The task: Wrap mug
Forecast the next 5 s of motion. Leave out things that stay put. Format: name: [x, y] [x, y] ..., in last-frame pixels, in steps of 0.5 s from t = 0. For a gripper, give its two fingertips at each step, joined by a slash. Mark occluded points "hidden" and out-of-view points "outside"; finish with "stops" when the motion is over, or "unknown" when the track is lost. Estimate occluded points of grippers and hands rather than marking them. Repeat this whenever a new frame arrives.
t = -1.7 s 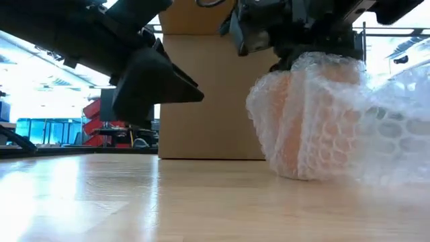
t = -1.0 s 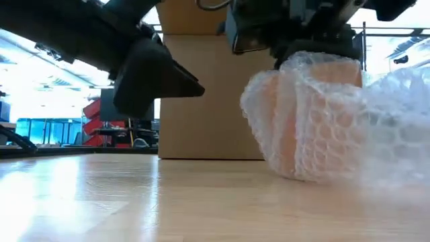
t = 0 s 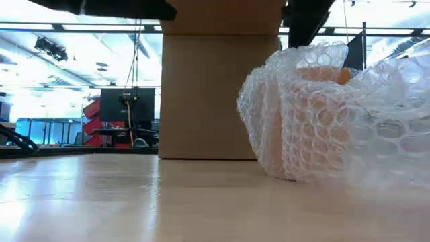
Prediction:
orange mug: [308, 122] [316, 122] [321, 123] [319, 123] [318, 123] [321, 123] [322, 123] [325, 124] [330, 123] [335, 123] [338, 123]
left gripper: [177, 13]/[173, 11] [172, 29]/[168, 26] [171, 40]/[168, 37] [173, 45]/[171, 42] [171, 49]/[169, 45] [171, 50]/[169, 46] [170, 51]/[168, 48] stops
right gripper: [294, 52]/[302, 52] [308, 81]/[317, 80] [313, 88]/[323, 88] [309, 62]/[319, 61] [307, 46]/[317, 45] [318, 69]/[328, 69] [316, 63]/[325, 63] [310, 50]/[320, 49] [313, 53]/[322, 52] [315, 57]/[324, 55] [322, 65]/[332, 64]

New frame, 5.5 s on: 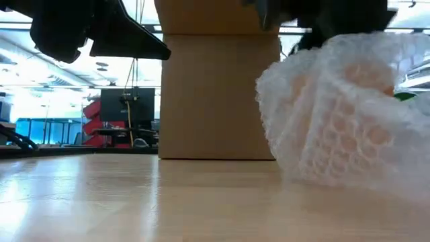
left gripper: [171, 54]/[168, 50] [171, 54]/[168, 50] [171, 54]/[169, 50] [199, 40]/[196, 35] [230, 41]/[227, 36] [263, 52]/[260, 46] [296, 63]/[294, 57] [310, 67]/[307, 61] [308, 69]/[306, 63] [302, 64]/[300, 59] [286, 53]/[284, 48]
right gripper: [333, 77]/[343, 77] [329, 91]/[339, 91] [333, 54]/[343, 52] [337, 78]/[348, 77] [338, 77]/[348, 77] [336, 60]/[345, 60] [335, 43]/[341, 43] [359, 40]/[373, 39] [339, 61]/[353, 59] [349, 91]/[361, 91] [345, 73]/[357, 72]

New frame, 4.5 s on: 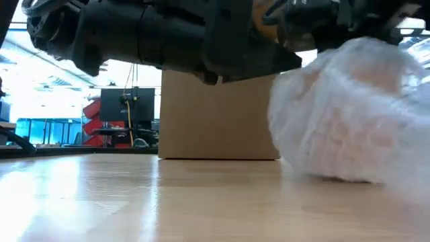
orange mug: [346, 120] [347, 121] [353, 123] [367, 124] [379, 125] [381, 124] [381, 124] [382, 124] [384, 123] [386, 123] [389, 123]
bubble wrap sheet: [357, 117] [357, 115] [360, 116] [369, 119] [377, 120] [378, 113] [378, 113] [379, 115] [381, 114] [383, 114] [385, 113]
left gripper: [302, 64]/[300, 59] [286, 53]/[284, 48] [287, 58]/[285, 52] [315, 86]/[311, 78] [337, 102]/[333, 94] [339, 81]/[337, 76] [340, 78]/[338, 73] [341, 75]/[339, 70] [343, 70]/[340, 65] [343, 68]/[339, 62] [305, 81]/[304, 76]
right gripper: [349, 91]/[361, 91] [345, 73]/[357, 72] [347, 70]/[359, 69] [358, 91]/[369, 90] [367, 104]/[378, 104] [370, 84]/[381, 84] [377, 65]/[387, 63] [383, 91]/[394, 91] [382, 80]/[393, 80] [376, 94]/[388, 94] [376, 77]/[388, 76]

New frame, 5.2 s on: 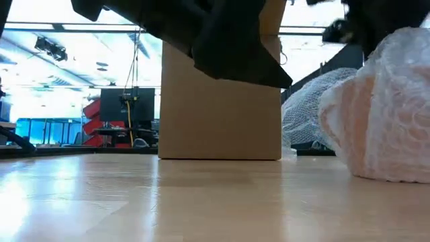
orange mug: [390, 124] [386, 124] [382, 125] [382, 125] [382, 125] [380, 125] [380, 125] [387, 125] [391, 125] stops
left gripper: [291, 86]/[291, 81] [295, 101]/[297, 95] [300, 115]/[304, 108] [300, 120]/[304, 114] [300, 117]/[304, 111] [301, 115]/[305, 108] [300, 117]/[305, 110] [301, 115]/[305, 108] [301, 114]/[305, 107] [302, 113]/[306, 106] [306, 108]/[310, 100]
right gripper: [376, 71]/[388, 69] [373, 83]/[385, 82] [370, 95]/[382, 95] [370, 100]/[382, 100] [370, 98]/[382, 98] [355, 82]/[366, 79] [365, 96]/[377, 95] [377, 85]/[389, 84] [380, 96]/[391, 95] [382, 93]/[394, 93] [380, 96]/[393, 96]

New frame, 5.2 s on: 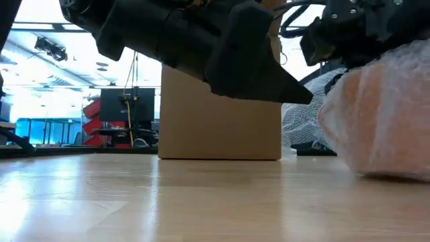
orange mug: [394, 120] [388, 124] [388, 124] [388, 124] [388, 124] [388, 124] [388, 120] [285, 72] [183, 50] [195, 36] [186, 47]
bubble wrap sheet: [386, 114] [383, 115] [383, 115] [383, 115] [383, 115] [383, 114] [381, 112] [332, 100] [230, 119] [212, 122] [213, 119]
left gripper: [309, 104]/[313, 96] [310, 103]/[314, 95] [310, 103]/[314, 95] [310, 103]/[314, 95] [309, 104]/[313, 96] [305, 100]/[309, 93] [284, 76]/[287, 70] [193, 40]/[192, 33] outside outside outside
right gripper: [378, 104]/[390, 104] [361, 64]/[370, 61] [346, 76]/[357, 74] [339, 85]/[352, 84] [348, 90]/[361, 89] [361, 94]/[375, 93] [371, 94]/[383, 93] [284, 40]/[300, 40] [203, 27]/[220, 30] [207, 17]/[224, 21] [197, 26]/[214, 25]

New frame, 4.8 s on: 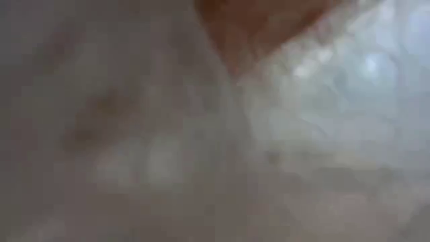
orange mug: [218, 27] [137, 77] [113, 55] [111, 38] [71, 88] [42, 123] [39, 122] [40, 124] [54, 122] [37, 122] [54, 124]
bubble wrap sheet: [215, 121] [209, 115] [214, 120] [206, 117] [179, 124] [159, 131] [150, 131] [144, 128] [155, 114] [158, 111] [155, 113]
right gripper: [222, 10]/[239, 13] [160, 49]/[177, 41] [137, 36]/[157, 23] [132, 26]/[150, 12] [89, 72]/[101, 58] [57, 105]/[66, 93] [51, 107]/[58, 96] [47, 91]/[57, 84] [158, 131]/[171, 118] [178, 101]/[188, 74] [202, 101]/[212, 74]

